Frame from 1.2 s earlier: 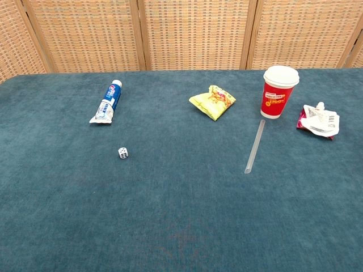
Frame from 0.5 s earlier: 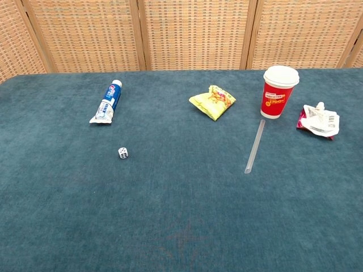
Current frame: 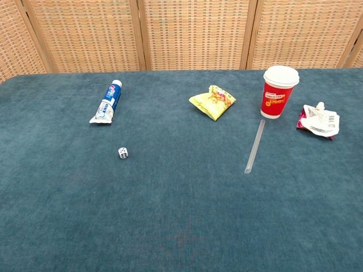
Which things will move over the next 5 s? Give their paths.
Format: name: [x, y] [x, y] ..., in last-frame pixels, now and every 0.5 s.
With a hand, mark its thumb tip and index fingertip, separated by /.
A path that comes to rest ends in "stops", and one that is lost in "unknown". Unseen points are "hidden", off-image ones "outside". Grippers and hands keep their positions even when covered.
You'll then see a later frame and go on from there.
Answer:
small white die: [123, 153] [123, 153] [123, 153] [123, 153] [123, 153] [123, 153] [123, 153] [123, 153] [124, 153] [127, 142] [132, 115]
silver robot hand: outside [23, 122]/[38, 87] [61, 134]/[71, 109] [97, 146]/[102, 129] [109, 152]/[113, 137] [115, 155]/[118, 142] [118, 156]/[120, 146] [119, 159]/[122, 148] [121, 157]/[123, 148] [124, 146]/[126, 137] [128, 119]/[132, 110]

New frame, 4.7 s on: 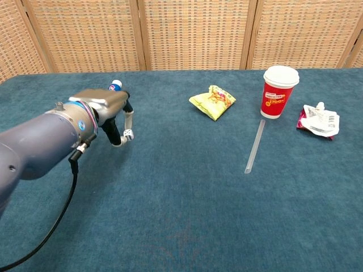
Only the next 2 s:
small white die: [128, 135] [134, 103] [156, 143] [158, 151] [158, 151]
silver robot hand: [125, 138]/[128, 130] [130, 107]/[134, 97] [132, 109]/[144, 67] [127, 103]/[141, 52] [55, 117]/[66, 49]

